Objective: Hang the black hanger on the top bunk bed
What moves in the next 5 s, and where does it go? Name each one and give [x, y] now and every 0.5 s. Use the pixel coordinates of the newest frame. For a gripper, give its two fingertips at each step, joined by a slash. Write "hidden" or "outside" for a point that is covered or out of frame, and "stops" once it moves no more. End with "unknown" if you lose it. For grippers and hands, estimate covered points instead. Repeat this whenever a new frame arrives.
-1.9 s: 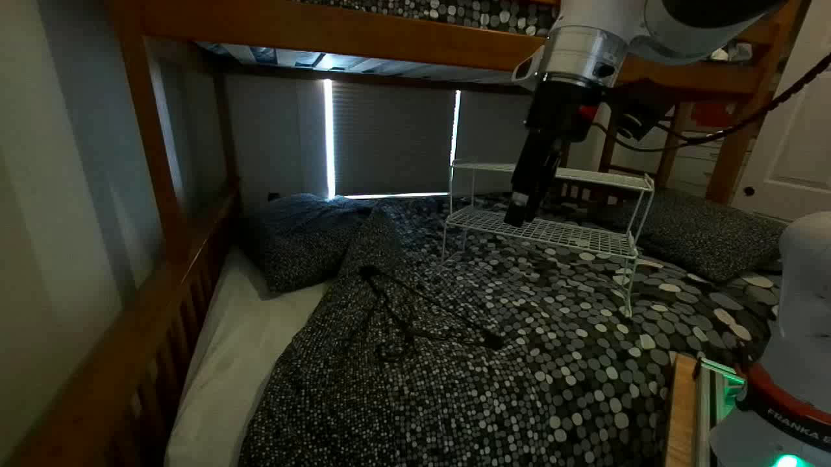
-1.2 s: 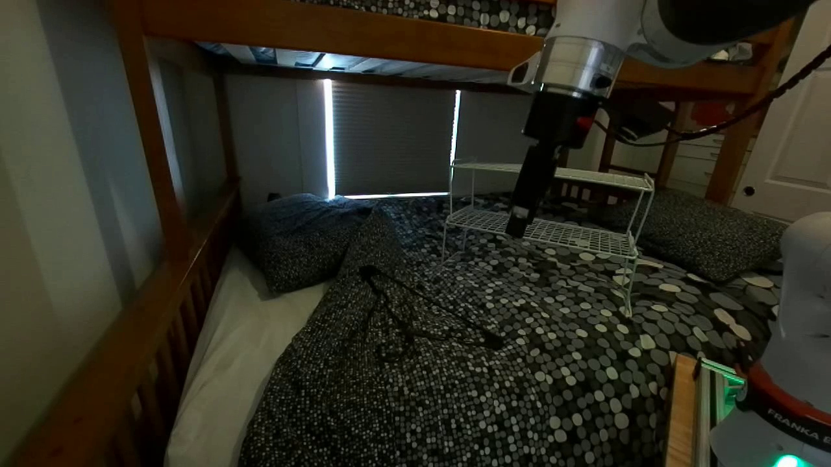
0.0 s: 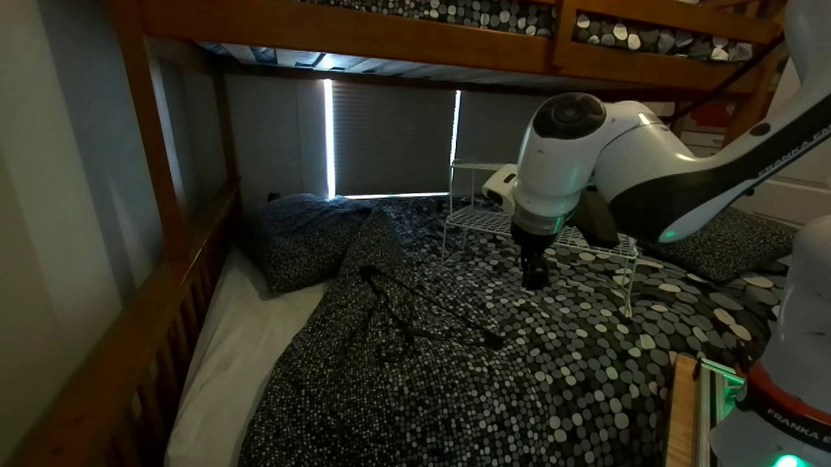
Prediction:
gripper: [519, 243]/[526, 283] [518, 244]/[527, 284] [517, 268]/[525, 310] [513, 284]/[515, 325] [512, 292]/[513, 332] [508, 308]/[515, 346] [495, 321]/[502, 357] [493, 318]/[496, 353] [489, 313]/[491, 347] [488, 323]/[488, 339] [483, 330]/[483, 334]

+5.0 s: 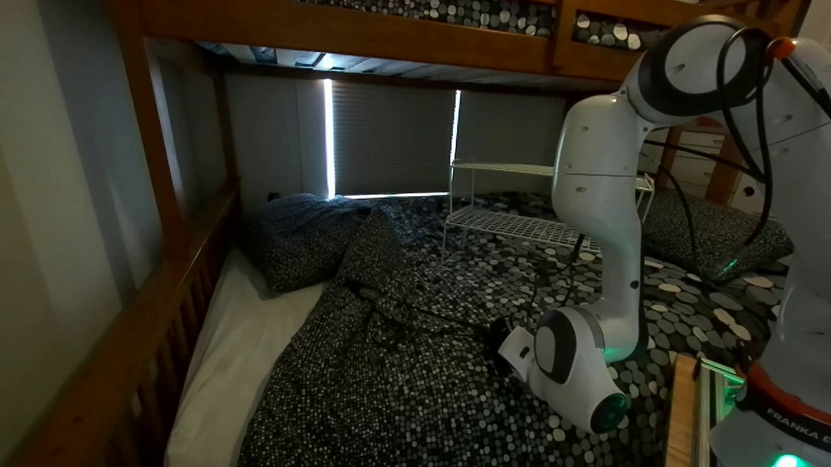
black plastic hanger: [421, 322] [417, 308] [413, 277] [410, 244] [409, 214] [417, 203] [419, 195] [422, 163] [431, 128] [445, 92] [449, 79]
gripper: [483, 330]/[483, 334] [486, 321]/[486, 324] [479, 305]/[479, 309] [479, 284]/[478, 288] [486, 243]/[485, 245] [491, 235]/[490, 237] [493, 231]/[493, 233] [490, 196]/[490, 197] [501, 149]/[500, 150] [528, 105]/[528, 105] [533, 87]/[534, 86]

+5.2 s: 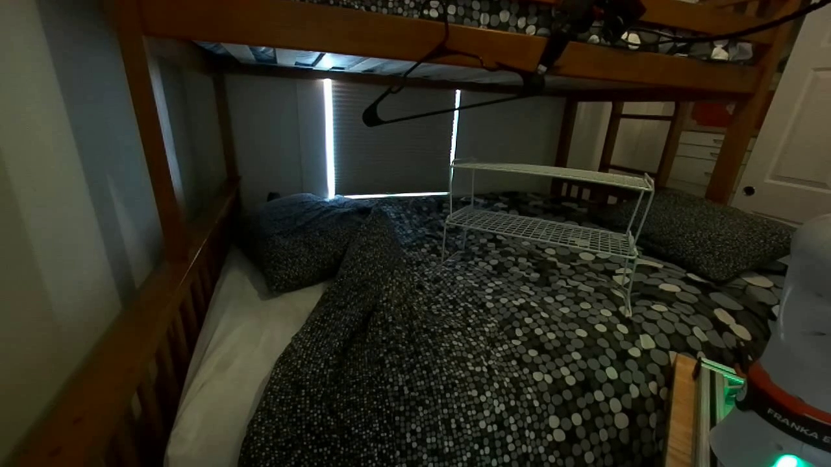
black plastic hanger: [449, 77] [449, 77] [449, 77] [439, 59] [435, 49] [432, 57] [427, 56] [427, 68] [432, 76] stops
gripper: [533, 88]/[533, 87] [533, 88]/[533, 87] [533, 88]/[533, 87] [524, 72]/[524, 70] [515, 65]/[515, 63] [503, 73]/[502, 70] [499, 62]/[499, 60] [497, 73]/[496, 70] [497, 88]/[493, 79] [520, 96]/[507, 77] [562, 88]/[541, 72]

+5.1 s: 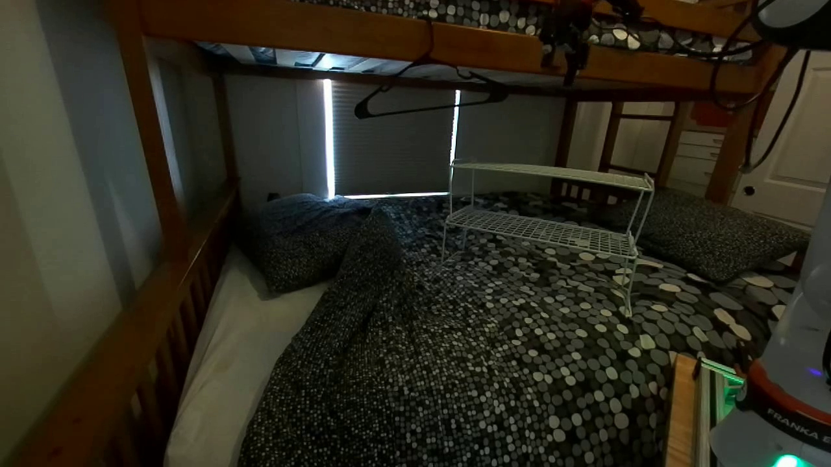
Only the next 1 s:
gripper: [570, 84]/[549, 68] [628, 50]/[606, 36] [643, 32]/[625, 24]

